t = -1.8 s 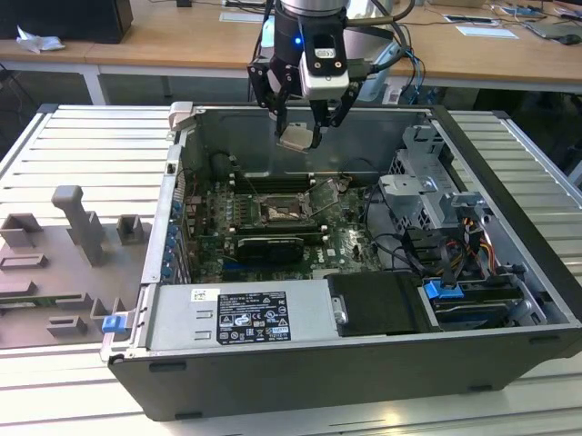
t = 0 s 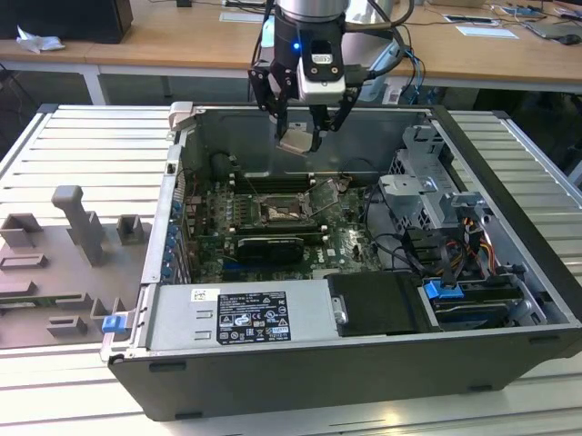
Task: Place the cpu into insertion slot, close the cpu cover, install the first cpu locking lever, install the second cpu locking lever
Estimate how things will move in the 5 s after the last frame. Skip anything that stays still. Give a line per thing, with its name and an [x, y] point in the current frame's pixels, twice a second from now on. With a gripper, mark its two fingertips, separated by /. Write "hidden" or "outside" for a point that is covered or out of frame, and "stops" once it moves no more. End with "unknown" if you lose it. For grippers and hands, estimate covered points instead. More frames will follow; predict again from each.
silver CPU chip: [296, 143] [296, 144] [296, 146] [296, 147] [296, 149] [296, 150] [296, 151] [296, 153] stops
gripper: [313, 151]/[284, 142] [313, 153]/[284, 143] [313, 155]/[285, 144] [313, 156]/[286, 145] [313, 158]/[286, 147] [312, 160]/[286, 148] [312, 160]/[286, 149] [312, 163]/[287, 150] stops

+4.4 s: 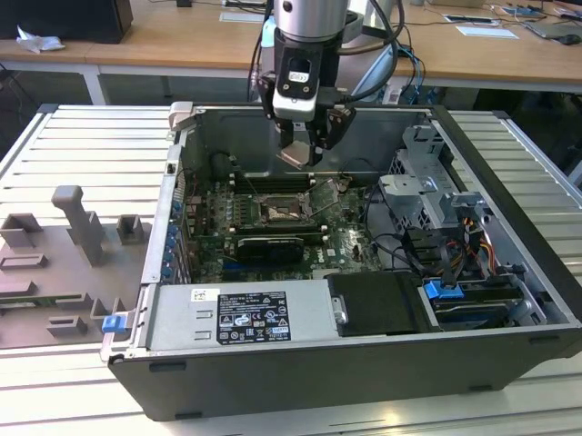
silver CPU chip: [296, 154] [296, 156] [296, 157] [296, 158] [296, 160] [296, 162] [296, 164] [297, 168] [297, 171] [296, 175] [293, 180]
gripper: [312, 165]/[289, 151] [312, 166]/[289, 152] [312, 167]/[289, 153] [312, 170]/[290, 155] [311, 172]/[291, 156] [311, 174]/[293, 157] [310, 177]/[294, 159] [309, 181]/[296, 162] [307, 186]/[298, 167] [305, 190]/[298, 171] [302, 194]/[295, 175]

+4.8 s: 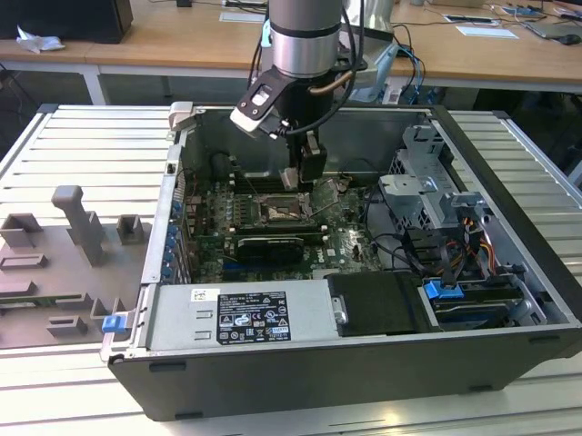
silver CPU chip: [296, 178] [289, 182] [285, 186] [284, 189] [282, 193] [282, 196] [282, 198] [283, 200] [283, 202] stops
gripper: [303, 193]/[296, 173] [294, 197]/[288, 178] [289, 202]/[284, 182] [288, 204]/[284, 185] [286, 208]/[282, 190] [285, 211]/[281, 193] [284, 212]/[281, 193] [284, 214]/[281, 196] [284, 216]/[281, 197] stops

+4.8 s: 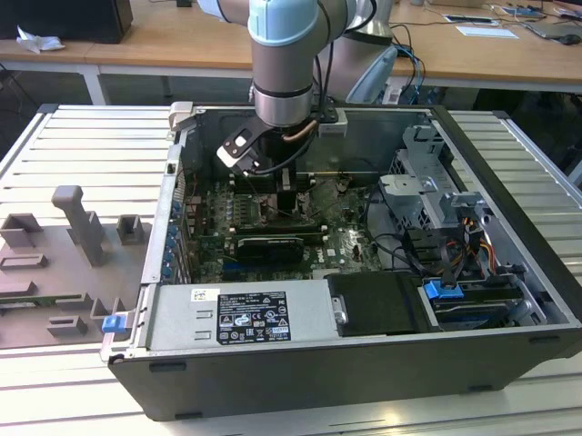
gripper: [285, 218]/[283, 199] [285, 220]/[283, 201] [285, 220]/[283, 202] [285, 221]/[283, 201] [285, 222]/[283, 199] [285, 221]/[283, 201] [285, 221]/[283, 201] [286, 220]/[284, 197] [286, 215]/[284, 198] [285, 208]/[285, 203] [285, 205]/[285, 204]

